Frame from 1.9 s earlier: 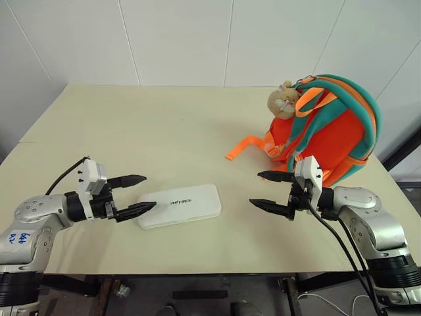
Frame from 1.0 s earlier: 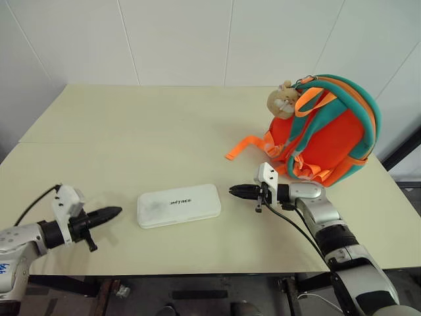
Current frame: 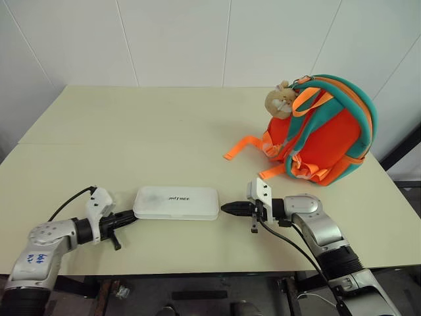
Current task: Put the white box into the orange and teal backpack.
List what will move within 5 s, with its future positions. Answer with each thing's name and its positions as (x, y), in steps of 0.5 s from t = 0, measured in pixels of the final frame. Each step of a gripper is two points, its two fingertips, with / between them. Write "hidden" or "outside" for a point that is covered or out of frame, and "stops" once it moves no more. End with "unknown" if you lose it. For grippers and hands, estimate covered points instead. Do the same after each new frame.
white plastic box: (176, 203) (178, 204) (176, 205) (178, 205) (191, 205) (196, 208) (197, 209) (198, 209) (200, 208) (206, 207) (214, 208)
orange and teal backpack: (324, 131) (324, 131) (324, 131) (324, 131) (324, 131) (324, 131) (324, 131) (324, 131) (324, 131) (327, 133) (333, 135)
beige plush zipper charm: (283, 102) (283, 102) (283, 102) (283, 102) (283, 102) (283, 102) (283, 102) (283, 102) (283, 102) (287, 104) (291, 105)
left gripper: (140, 212)/(141, 215) (127, 206)/(128, 208) (141, 198)/(142, 200) (142, 199)/(143, 201) (153, 203)/(154, 205) (137, 191)/(149, 202) (145, 201)/(155, 206) (161, 208)/(169, 205) (169, 213)/(181, 206) (177, 213)/(189, 202) (186, 214)/(198, 205)
right gripper: (220, 207)/(220, 209) (219, 205)/(219, 207) (220, 205)/(220, 207) (220, 205)/(220, 208) (232, 202)/(232, 206) (251, 182)/(246, 203) (248, 193)/(244, 216) (240, 204)/(235, 227) (239, 204)/(234, 228) (245, 207)/(240, 232) (254, 212)/(247, 237)

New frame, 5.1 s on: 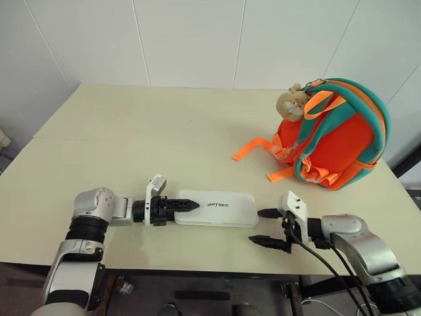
white plastic box: (216, 209) (218, 207) (199, 196) (178, 187) (155, 176) (145, 176) (114, 163) (136, 168) (168, 161) (212, 151) hidden
orange and teal backpack: (334, 135) (332, 134) (325, 131) (318, 127) (305, 127) (243, 168) (245, 171) (245, 169) (245, 167) stops
beige plush zipper charm: (292, 105) (290, 104) (285, 100) (280, 95) (261, 101) (203, 167) (214, 183) (216, 185) (214, 181) (209, 176) (209, 174)
left gripper: (188, 215)/(200, 205) (191, 215)/(200, 209) (175, 206)/(183, 200) (159, 201)/(165, 194) (139, 192)/(145, 184) (129, 192)/(134, 186) (97, 186)/(101, 178) (111, 182)/(118, 184) (143, 165)/(148, 176) (186, 149)/(188, 167) (178, 155)/(180, 179)
right gripper: (256, 213)/(248, 238) (284, 176)/(266, 194) (290, 144)/(273, 156) (284, 122)/(268, 130) (257, 127)/(246, 124) (239, 194)/(232, 203) (245, 196)/(239, 203) (238, 194)/(233, 201) (238, 192)/(233, 199) (237, 191)/(232, 198) (237, 189)/(231, 195)

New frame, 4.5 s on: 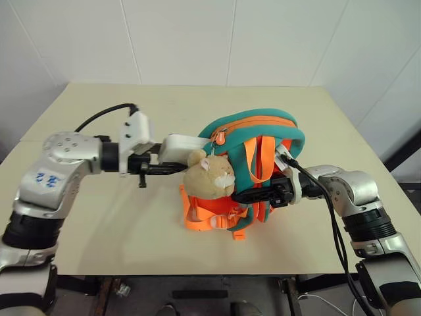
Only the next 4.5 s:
orange and teal backpack: (244, 165) (244, 165) (243, 164) (241, 165) (237, 166) (231, 167) (226, 165) (226, 167) (232, 166) (233, 167)
beige plush zipper charm: (209, 176) (209, 174) (209, 172) (208, 177) (214, 182) (214, 188) (177, 181) (155, 194) (172, 199) (168, 205)
left gripper: (186, 149)/(188, 167) (178, 155)/(180, 179) (169, 161)/(171, 191) (186, 153)/(191, 192) (200, 159)/(206, 190) (197, 176)/(197, 182) (162, 161)/(162, 165) (136, 184)/(136, 188) (162, 197)/(162, 201) (146, 188)/(153, 213)
right gripper: (237, 191)/(232, 198) (237, 189)/(231, 195) (236, 188)/(231, 193) (236, 188)/(231, 194) (234, 187)/(229, 193) (233, 186)/(228, 192) (222, 186)/(216, 192) (228, 189)/(223, 195) (233, 185)/(228, 189) (259, 180)/(251, 203)

